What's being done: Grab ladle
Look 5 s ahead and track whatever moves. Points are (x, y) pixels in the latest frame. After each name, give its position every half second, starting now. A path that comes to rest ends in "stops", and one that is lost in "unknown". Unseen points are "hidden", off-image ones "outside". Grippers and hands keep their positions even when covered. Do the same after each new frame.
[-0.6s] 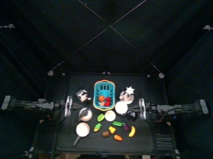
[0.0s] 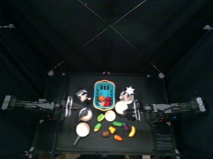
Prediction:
robot's right gripper: (127, 112) (129, 107) (130, 102) (134, 96) (136, 94) (134, 96) (134, 100) (136, 104) (138, 104) (135, 103) (135, 100)

